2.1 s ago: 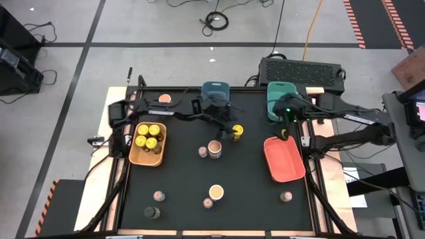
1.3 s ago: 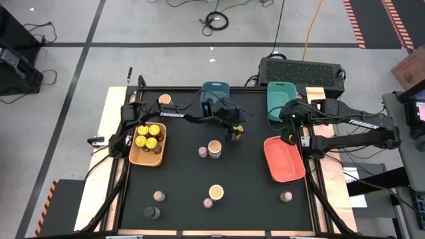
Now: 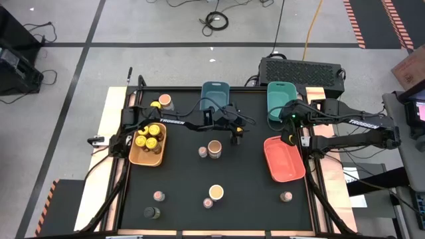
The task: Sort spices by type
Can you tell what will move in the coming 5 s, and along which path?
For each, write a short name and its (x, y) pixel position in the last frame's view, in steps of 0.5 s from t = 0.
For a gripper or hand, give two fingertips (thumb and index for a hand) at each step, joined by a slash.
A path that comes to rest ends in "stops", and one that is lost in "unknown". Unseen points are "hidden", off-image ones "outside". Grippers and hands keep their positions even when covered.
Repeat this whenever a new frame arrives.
yellow-lidded spice jar: (237, 133) (237, 133) (237, 133) (237, 133) (237, 133) (236, 133) (234, 130) (192, 125) (149, 144) (148, 148) (148, 152)
left gripper: (236, 138)/(240, 127) (236, 138)/(240, 127) (235, 138)/(240, 127) (235, 138)/(239, 127) (234, 137)/(239, 127) (234, 137)/(238, 127) (231, 135)/(236, 124) (187, 131)/(193, 119) (145, 149)/(153, 139) (145, 152)/(153, 143) (144, 156)/(152, 147)

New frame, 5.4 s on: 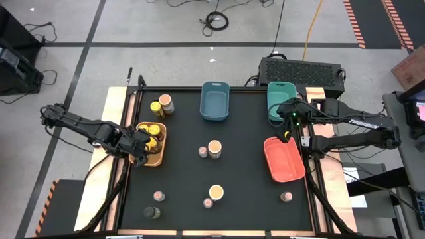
yellow-lidded spice jar: (157, 110) (157, 110) (157, 110) (157, 110) (157, 110) (157, 110) (157, 110) (157, 110) (156, 110) (154, 111) (153, 125)
left gripper: (143, 159)/(151, 150) (143, 159)/(152, 150) (141, 161)/(153, 149) (145, 139)/(157, 130) (148, 117)/(161, 111) (150, 109)/(164, 104) (151, 110)/(165, 105) (152, 111)/(165, 106) (151, 111)/(162, 106) (148, 111)/(159, 106) (146, 125)/(155, 119)
right gripper: (278, 135)/(278, 132) (278, 135)/(278, 132) (278, 135)/(278, 132) (276, 135)/(276, 132) (274, 134)/(274, 131) (257, 138)/(257, 135) (237, 144)/(237, 142) (233, 148)/(233, 146) stops

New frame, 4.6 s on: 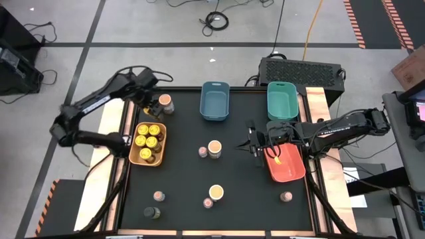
yellow-lidded spice jar: (153, 111) (152, 127) (148, 145) (142, 157) (138, 166) (143, 165) (146, 167) (143, 159) (141, 154) stops
left gripper: (147, 112)/(158, 106) (145, 128)/(154, 121) (141, 144)/(150, 139) (135, 155)/(146, 151) (132, 163)/(143, 159) (136, 161)/(148, 158) (138, 162)/(150, 159) (135, 157)/(146, 152) (134, 154)/(144, 149) (134, 155)/(145, 151) (135, 155)/(147, 153)
right gripper: (234, 148)/(234, 146) (234, 148)/(234, 146) (234, 148)/(234, 146) (233, 147)/(233, 145) (232, 145)/(232, 143) (232, 138)/(232, 136) stops

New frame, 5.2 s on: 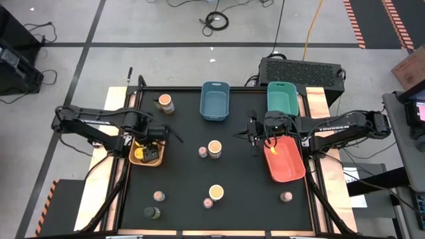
left gripper: (135, 155)/(147, 154) (135, 154)/(148, 156) (135, 153)/(150, 157) (137, 152)/(151, 158) (140, 149)/(152, 161) (145, 146)/(158, 158) (162, 141)/(169, 143) (179, 136)/(180, 129) (195, 139)/(194, 129) (212, 144)/(210, 133) (214, 139)/(214, 124)
right gripper: (233, 137)/(233, 135) (233, 137)/(233, 135) (233, 137)/(233, 135) (233, 137)/(233, 135) (233, 137)/(233, 135) (233, 137)/(233, 135) (233, 135)/(233, 133) (233, 132)/(233, 130) (233, 131)/(233, 127) stops

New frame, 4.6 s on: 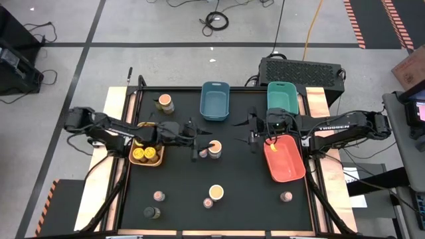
white spice jar with orange lid: (214, 149) (214, 149) (214, 149) (214, 149) (214, 149) (214, 147) (213, 133) (212, 119) (212, 92) stops
left gripper: (215, 145)/(212, 133) (214, 137)/(214, 122) (217, 145)/(215, 131) (218, 152)/(216, 137) (218, 154)/(218, 137) (216, 152)/(217, 139) (215, 139)/(215, 126) (213, 125)/(213, 112) (216, 97)/(210, 86) stops

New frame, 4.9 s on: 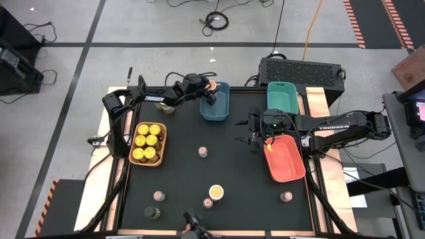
left gripper: (214, 96)/(209, 86) (215, 96)/(209, 86) (216, 98)/(208, 85) (212, 94)/(204, 82) (179, 102)/(163, 95) (173, 108)/(159, 100) (171, 108)/(159, 101) stops
hand on the left: (195, 231)/(189, 225) (195, 230)/(188, 224) (195, 229)/(187, 222) (191, 236)/(181, 230) outside outside (141, 238)/(130, 233) (143, 236)/(134, 230) stops

